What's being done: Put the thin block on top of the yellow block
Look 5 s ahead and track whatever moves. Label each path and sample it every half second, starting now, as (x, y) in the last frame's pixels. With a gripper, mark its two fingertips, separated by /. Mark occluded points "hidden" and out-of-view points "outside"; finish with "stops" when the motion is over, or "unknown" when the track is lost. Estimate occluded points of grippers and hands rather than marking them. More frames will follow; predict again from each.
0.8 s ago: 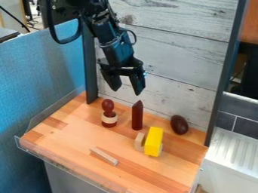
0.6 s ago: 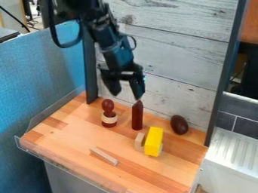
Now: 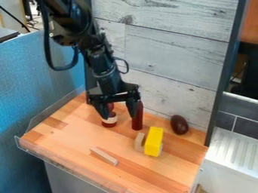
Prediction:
thin wooden block: (104, 156) (104, 156) (104, 156) (104, 155) (105, 155) (106, 156) (107, 156) (115, 132) (130, 130) (144, 133) (150, 136)
black robot gripper: (106, 119)/(133, 118) (100, 142)/(127, 135) (103, 158)/(125, 146) (103, 157)/(123, 144) (103, 157)/(119, 147) (103, 158)/(115, 151) (103, 159)/(111, 155) (111, 135)/(120, 133) (126, 131)/(134, 130) (140, 132)/(148, 133) (145, 135)/(154, 136)

